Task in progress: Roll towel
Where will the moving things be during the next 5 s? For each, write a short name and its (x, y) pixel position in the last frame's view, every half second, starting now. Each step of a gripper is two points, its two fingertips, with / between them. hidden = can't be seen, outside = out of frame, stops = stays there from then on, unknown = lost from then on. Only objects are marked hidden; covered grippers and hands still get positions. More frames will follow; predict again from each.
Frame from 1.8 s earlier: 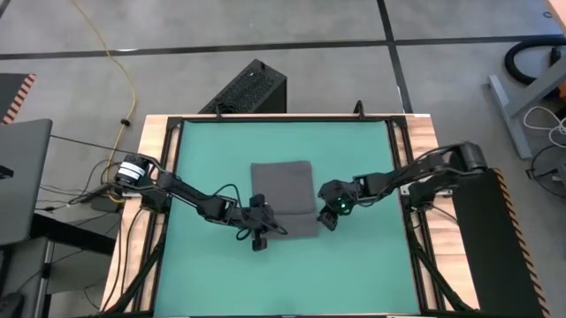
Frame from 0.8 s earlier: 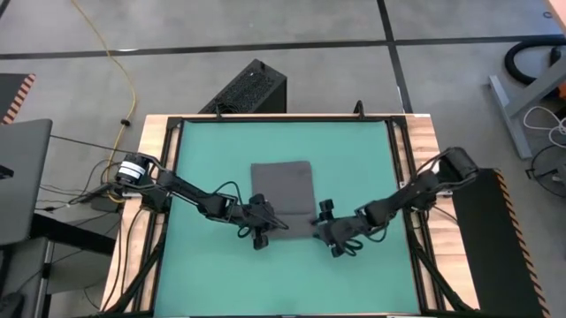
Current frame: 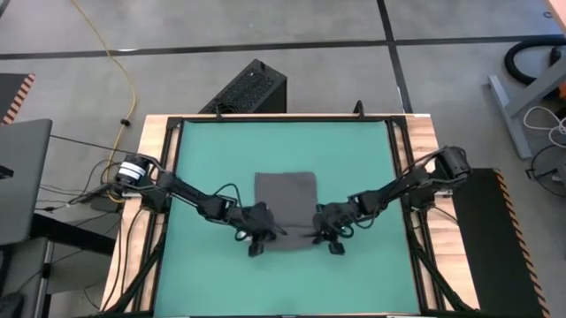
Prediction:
grey towel: (286, 211) (285, 226) (284, 224) (284, 212) (286, 204) (286, 204) (285, 203) (284, 200) (284, 199) stops
robot's left gripper: (274, 238)/(274, 238) (267, 265)/(267, 265) (270, 260)/(270, 260) (281, 232)/(281, 232) (282, 230)/(282, 233) (281, 227)/(281, 242) (278, 231)/(278, 233) (269, 225)/(269, 226) (268, 221)/(269, 222) stops
robot's right gripper: (315, 243)/(314, 241) (314, 257)/(314, 256) (314, 241)/(314, 240) (313, 227)/(314, 226) (315, 223)/(316, 222) (315, 223)/(316, 222) (315, 223)/(316, 222) (313, 222)/(315, 220) (320, 215)/(319, 209) (315, 227)/(313, 215) (308, 218)/(307, 206)

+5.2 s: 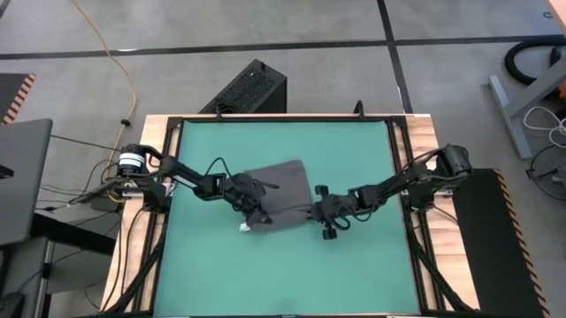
grey towel: (279, 197) (293, 206) (292, 203) (294, 199) (294, 196) (293, 193) (292, 192) (291, 191) (290, 194) (294, 205) (294, 204)
robot's left gripper: (267, 221)/(268, 223) (264, 218)/(265, 221) (270, 203)/(270, 208) (289, 220)/(289, 226) (285, 215)/(285, 220) (284, 212)/(284, 215) (283, 209)/(283, 209) (283, 211)/(283, 211) (286, 204)/(286, 205) (279, 211)/(279, 212) (290, 209)/(290, 213)
robot's right gripper: (307, 217)/(306, 215) (314, 236)/(314, 235) (315, 228)/(315, 227) (314, 223)/(315, 222) (311, 221)/(312, 218) (313, 218)/(316, 211) (316, 221)/(315, 207) (314, 215)/(314, 201) (315, 222)/(315, 219) (321, 233)/(322, 231) (321, 229)/(323, 227)

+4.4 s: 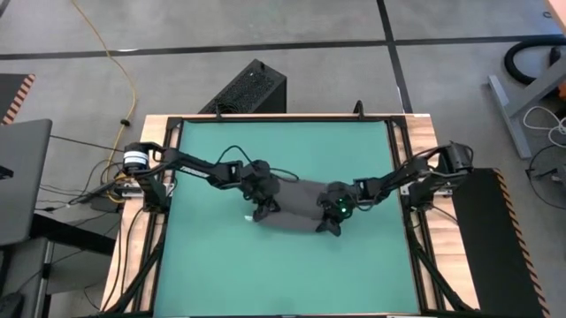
grey towel: (294, 205) (294, 204) (294, 204) (294, 203) (294, 202) (293, 202) (295, 211) (301, 221) stops
robot's left gripper: (281, 210)/(281, 210) (289, 199)/(288, 203) (287, 214)/(287, 215) (284, 216)/(284, 216) (284, 214)/(284, 214) (285, 214)/(285, 214) (285, 217)/(285, 217) (292, 233)/(292, 233) (298, 230)/(298, 230) (291, 221)/(291, 221) (287, 224)/(287, 224)
robot's right gripper: (320, 233)/(321, 230) (321, 230)/(322, 228) (320, 227)/(322, 225) (321, 217)/(327, 211) (325, 225)/(322, 208) (319, 223)/(317, 207) (317, 217)/(317, 214) (330, 241)/(330, 239) (327, 230)/(328, 229) (325, 222)/(326, 220) (325, 211)/(324, 204)

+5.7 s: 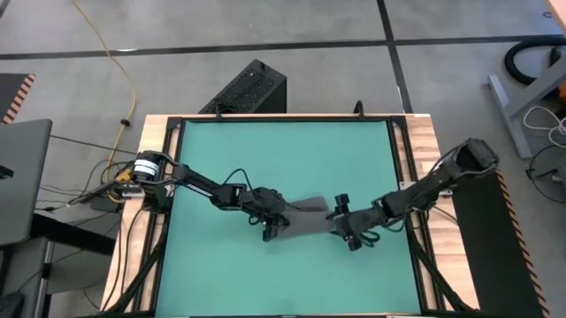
grey towel: (301, 219) (296, 228) (297, 241) (300, 246) (299, 249) (297, 251) (295, 249) (292, 248) (290, 246) (289, 244) (288, 241)
robot's left gripper: (288, 224)/(288, 224) (288, 234)/(288, 234) (294, 228)/(294, 228) (306, 230)/(306, 230) (309, 228)/(309, 228) (309, 227)/(309, 227) (297, 243)/(297, 243) (281, 246)/(281, 246) (268, 230)/(268, 230) (283, 244)/(283, 244) (271, 243)/(271, 243)
robot's right gripper: (330, 233)/(326, 218) (321, 223)/(320, 216) (329, 237)/(327, 234) (327, 240)/(325, 237) (329, 250)/(327, 247) (325, 246)/(324, 244) (319, 242)/(318, 241) (317, 238)/(318, 236) (317, 237)/(318, 236) (314, 236)/(315, 235) (309, 234)/(312, 229)

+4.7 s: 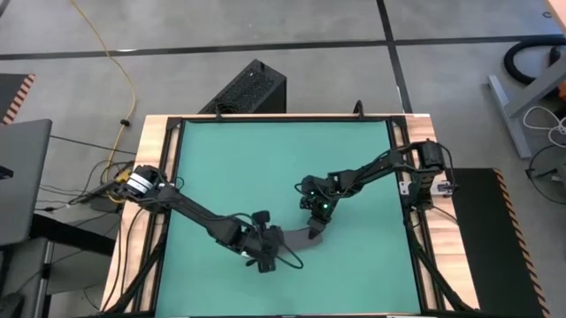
grey towel: (289, 243) (287, 239) (284, 239) (279, 241) (278, 241) (280, 245) (281, 247) stops
robot's left gripper: (280, 242)/(280, 242) (269, 243)/(269, 243) (269, 242)/(269, 242) (267, 244)/(267, 244) (260, 250)/(260, 250) (259, 263)/(259, 263) (261, 244)/(261, 244) (261, 250)/(261, 250) (259, 264)/(259, 264) (261, 248)/(261, 248) (272, 233)/(272, 233)
robot's right gripper: (312, 236)/(314, 234) (311, 223)/(315, 217) (316, 231)/(314, 221) (301, 224)/(302, 218) (298, 223)/(298, 219) (298, 225)/(298, 220) (309, 234)/(307, 229) (300, 233)/(301, 228) (306, 238)/(307, 233) (306, 238)/(306, 233) (321, 256)/(321, 252)

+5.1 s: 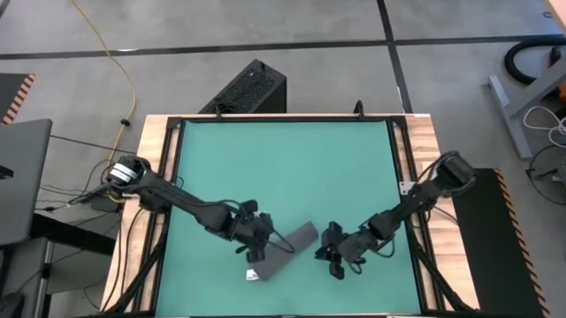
grey towel: (284, 251) (280, 250) (266, 251) (253, 246) (251, 246) stops
robot's left gripper: (267, 233)/(267, 233) (257, 256)/(257, 256) (246, 270)/(246, 270) (236, 265)/(236, 265) (257, 244)/(257, 244) (252, 239)/(252, 239) (250, 226)/(250, 226) (245, 219)/(245, 219) (241, 217)/(241, 217) (242, 205)/(242, 205) (244, 229)/(244, 229)
robot's right gripper: (316, 259)/(316, 255) (293, 260)/(293, 257) (283, 242)/(282, 239) (265, 236)/(264, 233) (285, 259)/(284, 256) (287, 265)/(287, 262) (288, 259)/(287, 255) (260, 263)/(259, 259) (249, 257)/(249, 257) (248, 258)/(248, 257) (256, 260)/(256, 259)

